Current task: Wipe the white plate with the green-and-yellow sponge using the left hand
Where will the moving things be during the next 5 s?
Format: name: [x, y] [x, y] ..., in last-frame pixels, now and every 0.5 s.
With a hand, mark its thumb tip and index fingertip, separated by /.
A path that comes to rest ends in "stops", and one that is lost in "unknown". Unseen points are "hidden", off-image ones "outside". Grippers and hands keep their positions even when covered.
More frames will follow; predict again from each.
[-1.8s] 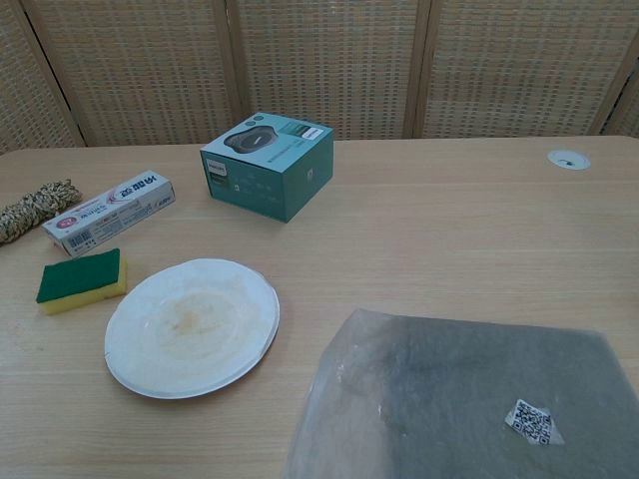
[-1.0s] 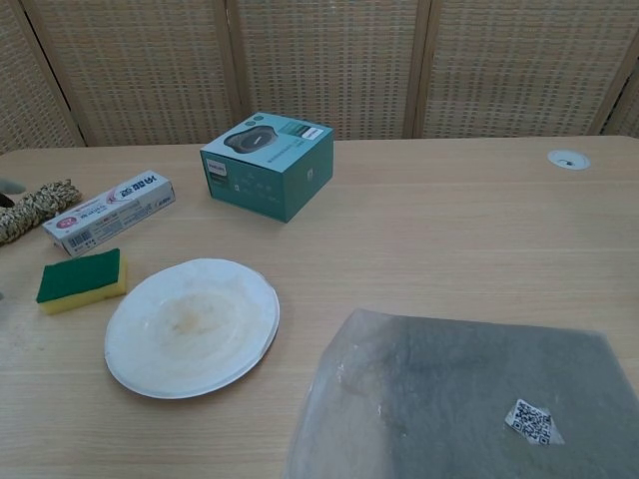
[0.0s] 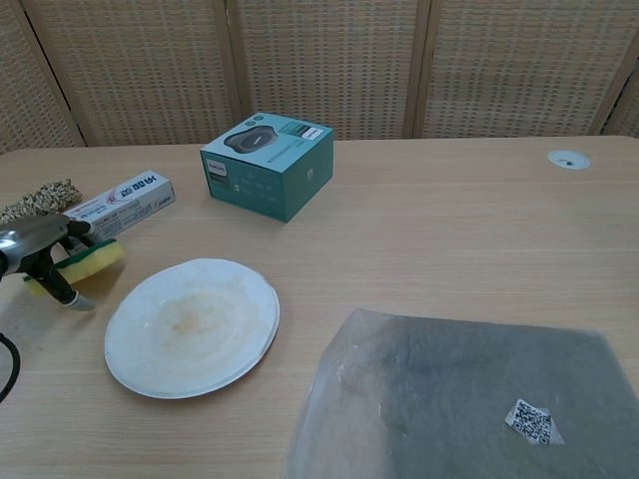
green-and-yellow sponge: [75, 268] [83, 281] [82, 278] [89, 259] [145, 262] [201, 290] [211, 307] [194, 272] [186, 286] [175, 279] [167, 277]
left robot hand: [93, 306]/[104, 241] [96, 296]/[108, 234] [89, 303]/[102, 245] [95, 283]/[110, 227] [145, 288]/[170, 232] [200, 316]/[223, 256] [216, 331]/[226, 270] [200, 295]/[206, 235] [194, 307]/[197, 249] [183, 300]/[184, 242] [175, 297]/[176, 239]

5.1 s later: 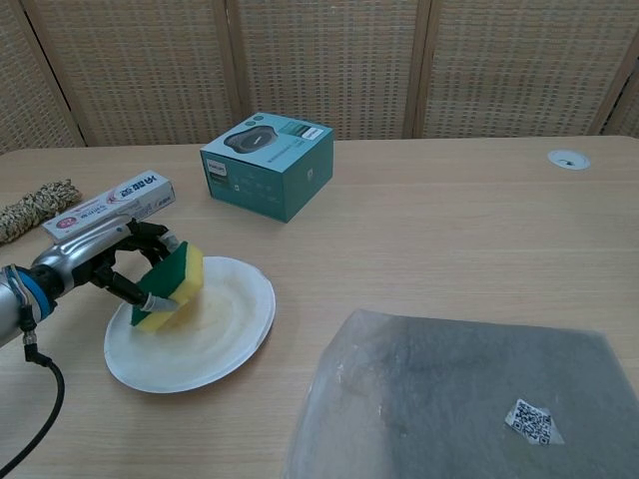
green-and-yellow sponge: [169, 286] [174, 286] [182, 271] [181, 281] [184, 292] [188, 286] [200, 293] [197, 299] [217, 292] [224, 294] [219, 283]
left robot hand: [177, 306]/[179, 249] [182, 307]/[183, 250] [189, 294]/[192, 235] [191, 303]/[193, 246] [194, 315]/[197, 258] [198, 307]/[201, 251] [210, 314]/[213, 258] [208, 322]/[209, 266] [228, 312]/[229, 258] [235, 315]/[236, 262] [230, 305]/[233, 252]

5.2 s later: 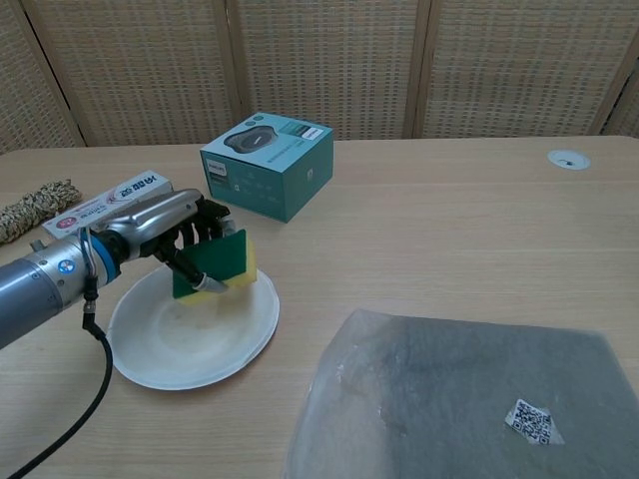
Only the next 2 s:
green-and-yellow sponge: [215, 266] [108, 242] [49, 279] [61, 285] [61, 285]
left robot hand: [226, 288]/[231, 235] [119, 265]/[139, 211] [44, 295]/[69, 227] [23, 292]/[61, 203] outside

